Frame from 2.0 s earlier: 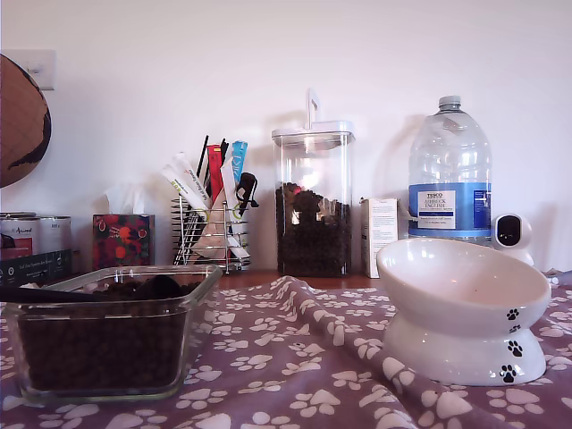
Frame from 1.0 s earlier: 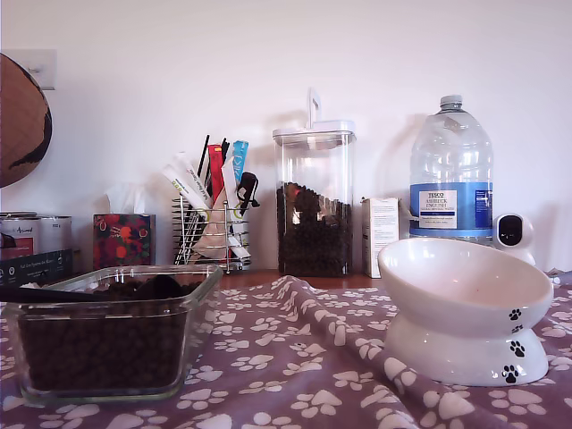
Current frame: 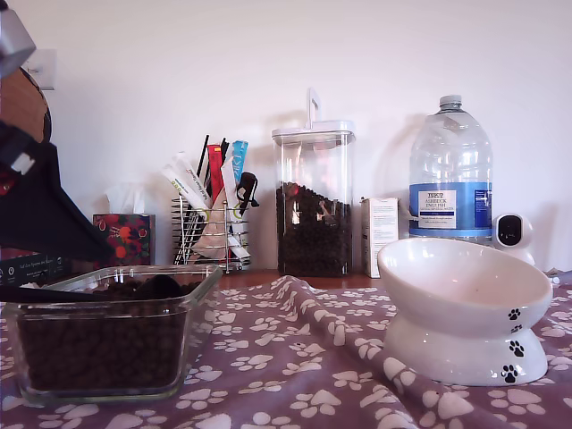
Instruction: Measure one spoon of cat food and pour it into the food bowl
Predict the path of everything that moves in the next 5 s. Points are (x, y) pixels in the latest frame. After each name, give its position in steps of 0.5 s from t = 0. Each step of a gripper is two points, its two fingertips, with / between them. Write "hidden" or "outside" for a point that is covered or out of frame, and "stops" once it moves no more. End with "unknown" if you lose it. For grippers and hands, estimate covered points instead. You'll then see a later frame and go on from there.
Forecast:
black measuring spoon: (105, 292) (105, 292) (107, 292) (113, 288) (107, 271) (103, 259) (100, 265) (97, 283) (97, 289) (95, 293) (93, 297)
left gripper: (107, 258)/(113, 251) (102, 299)/(110, 287) (104, 301)/(115, 290) (99, 299)/(107, 290) (88, 281)/(95, 271) (75, 256)/(83, 246) (67, 256)/(76, 246) (62, 274)/(72, 264) (57, 284)/(69, 274) (51, 295)/(62, 285) (48, 303)/(58, 292)

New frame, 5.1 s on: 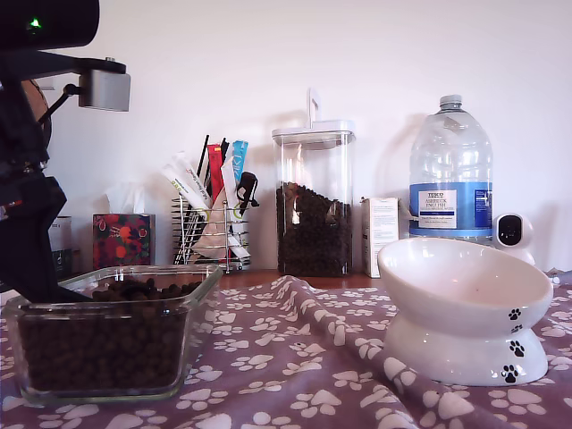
black measuring spoon: (93, 298) (93, 298) (94, 298) (96, 298) (99, 288) (114, 257) (156, 197) (221, 158) (291, 159) (336, 192) (379, 183)
left gripper: (48, 303)/(58, 292) (52, 303)/(62, 293) (57, 303)/(66, 293) (62, 304)/(71, 293) (58, 295)/(69, 283) (77, 266)/(87, 255) (133, 209)/(141, 196) (203, 170)/(210, 157) (276, 169)/(283, 157) (317, 197)/(324, 187) (354, 187)/(361, 178)
right gripper: outside outside outside outside outside outside outside outside (562, 180)/(555, 168) outside (567, 262)/(555, 252)

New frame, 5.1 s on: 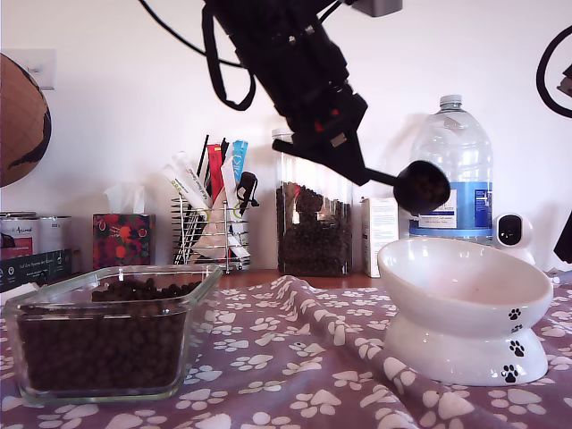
black measuring spoon: (388, 180) (391, 187) (393, 193) (396, 194) (397, 184) (398, 174) (398, 177) (371, 185) (308, 172) (243, 170) (171, 207)
left gripper: (361, 183)/(368, 174) (363, 185)/(371, 175) (366, 187)/(374, 176) (368, 183)/(377, 173) (370, 173)/(379, 162) (372, 162)/(381, 151) (370, 166)/(380, 156) (344, 178)/(353, 170) (286, 173)/(296, 164) (227, 176)/(237, 167) (162, 217)/(171, 206)
right gripper: (567, 262)/(555, 252) (567, 263)/(556, 253) (568, 263)/(556, 253) (568, 264)/(557, 254) (568, 264)/(556, 254) (568, 264)/(556, 254) (566, 262)/(554, 252) (564, 254)/(553, 245) (564, 242)/(553, 233) (563, 230)/(553, 222) (556, 222)/(547, 214)

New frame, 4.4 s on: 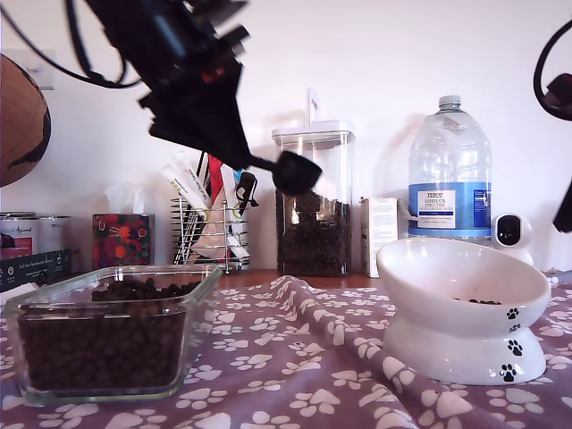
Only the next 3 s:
black measuring spoon: (257, 163) (185, 200) (113, 237) (110, 275) (109, 290) stops
left gripper: (240, 168)/(250, 159) (175, 209)/(184, 198) (110, 249)/(118, 238) (114, 220)/(129, 211) outside outside outside
right gripper: (564, 231)/(554, 223) (557, 223)/(548, 216) (551, 215)/(542, 208) (544, 207)/(536, 200) outside outside outside

